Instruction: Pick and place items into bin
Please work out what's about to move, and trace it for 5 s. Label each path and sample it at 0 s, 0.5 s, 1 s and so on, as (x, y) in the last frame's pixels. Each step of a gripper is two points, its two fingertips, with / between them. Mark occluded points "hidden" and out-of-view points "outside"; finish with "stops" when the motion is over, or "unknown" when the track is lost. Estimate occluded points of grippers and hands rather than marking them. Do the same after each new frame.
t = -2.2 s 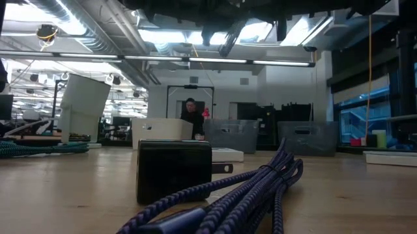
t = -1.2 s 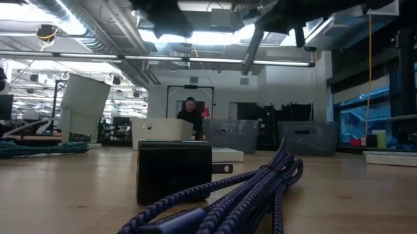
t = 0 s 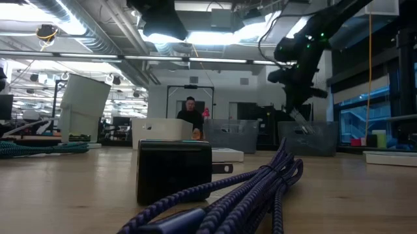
grey bundled cable: (300, 118) (304, 133) (305, 143) hidden hidden hidden hidden hidden hidden hidden hidden
robot's left gripper: (184, 39)/(187, 36) (183, 41)/(185, 38) (183, 41)/(185, 38) (183, 41)/(186, 38) (188, 59)/(191, 56) (195, 55)/(196, 54) (210, 23)/(210, 23) (234, 3)/(234, 3) (227, 36)/(229, 30) (201, 91)/(215, 68) (169, 173)/(178, 181)
robot's right gripper: (287, 118)/(288, 118) (291, 134)/(293, 134) (289, 134)/(293, 135) (291, 108)/(297, 110) (288, 70)/(290, 72) (300, 57)/(300, 58) (364, 76)/(364, 76) outside outside outside outside

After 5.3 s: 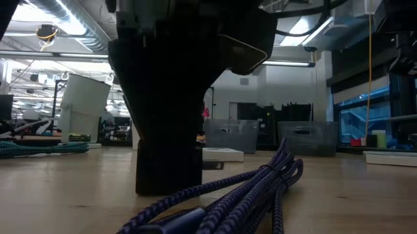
black wall charger: (170, 168) (181, 128) (203, 48) (177, 49) (167, 82) (164, 112) (158, 127) hidden hidden hidden hidden
robot's left gripper: (169, 184)/(176, 192) (184, 147)/(189, 142) (204, 63)/(209, 52) (180, 54)/(179, 52) (169, 89)/(171, 88) (167, 121)/(168, 121) (168, 131)/(170, 131) (169, 131)/(171, 131) (174, 108)/(175, 108) (187, 92)/(187, 92) (203, 68)/(203, 68)
robot's right gripper: outside outside outside outside (380, 91)/(380, 91) (363, 91)/(363, 92) (352, 91)/(352, 91) (352, 91)/(352, 91) (352, 91)/(352, 91) (353, 93)/(353, 93) (355, 94)/(355, 94)

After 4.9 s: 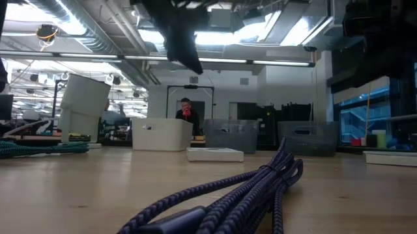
white and green flat box: (395, 159) (395, 159) (395, 159) (395, 159) (395, 159) (376, 159) (357, 160) (355, 158) (354, 156) (352, 153) (344, 158)
robot's left gripper: (201, 74)/(201, 74) (201, 45)/(201, 45) (210, 28)/(210, 28) (239, 39)/(239, 39) (239, 43)/(239, 43) (239, 47)/(239, 47) (281, 48)/(282, 48) (305, 89)/(306, 88) (298, 116)/(306, 111) (305, 145)/(313, 139) (307, 143)/(314, 138)
robot's right gripper: (355, 94)/(355, 94) (354, 93)/(354, 93) (376, 108)/(376, 108) outside (416, 165)/(416, 165) (370, 166)/(370, 166) (359, 117)/(359, 117) (385, 127)/(388, 129) (381, 156)/(391, 163) (380, 169)/(394, 177) (371, 167)/(386, 177)

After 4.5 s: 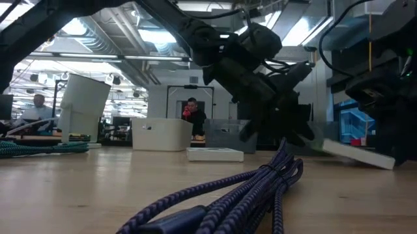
white and green flat box: (352, 153) (344, 158) (342, 159) (342, 159) (341, 159) (341, 158) (339, 157) (340, 158) (342, 160) (344, 159) (345, 158)
robot's left gripper: (305, 145)/(313, 139) (307, 143)/(314, 138) (306, 144)/(311, 141) (306, 144)/(311, 141) (305, 144)/(310, 140) (305, 144)/(310, 140) (308, 142)/(313, 138) (299, 150)/(304, 146) (303, 162)/(315, 152) (310, 156)/(325, 139) (305, 160)/(320, 145)
robot's right gripper: (380, 169)/(394, 177) (371, 167)/(386, 177) (368, 166)/(382, 175) (366, 163)/(379, 171) (366, 159)/(377, 166) (358, 160)/(368, 167) (360, 168)/(370, 174) (358, 168)/(368, 174) (358, 168)/(368, 174) (359, 168)/(369, 174) (363, 171)/(373, 176)

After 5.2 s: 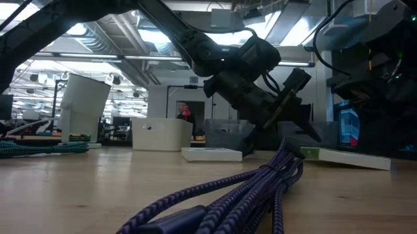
white and green flat box: (345, 158) (346, 155) (347, 149) (343, 148) (309, 117) (275, 86) (244, 88) (221, 110) (228, 123) (230, 135) (231, 142)
robot's left gripper: (304, 159)/(319, 144) (312, 156)/(326, 140) (321, 146)/(326, 139) (320, 142)/(323, 138) (312, 128)/(314, 124) (282, 70)/(284, 67) (218, 91)/(220, 90) (214, 107)/(215, 106) (219, 112)/(222, 111) (221, 112)/(226, 107) (226, 104)/(231, 100)
robot's right gripper: (364, 171)/(374, 176) (365, 171)/(374, 177) (363, 170)/(372, 176) (361, 155)/(369, 162) (360, 122)/(367, 132) (360, 124)/(367, 133) (352, 129)/(360, 137) (344, 132)/(352, 140) (340, 137)/(348, 145) (331, 135)/(338, 141) (318, 130)/(322, 135)

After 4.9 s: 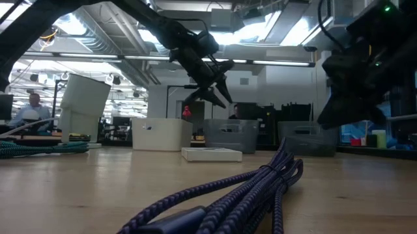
black coiled cable: hidden hidden hidden hidden hidden hidden hidden hidden hidden (321, 10) (296, 65)
robot's left gripper: (226, 107)/(231, 103) (226, 81)/(226, 81) (223, 92)/(223, 92) (182, 71)/(182, 70) (132, 52)/(132, 52) (117, 50)/(117, 50) (117, 50)/(117, 50) (117, 49)/(117, 49) (121, 49)/(121, 49) (134, 30)/(134, 30) (140, 32)/(140, 32)
robot's right gripper: (318, 129)/(322, 134) (317, 132)/(321, 136) (311, 127)/(312, 128) (314, 90)/(313, 91) (372, 66)/(361, 69) outside outside outside outside (313, 3)/(315, 5) (293, 73)/(296, 73)

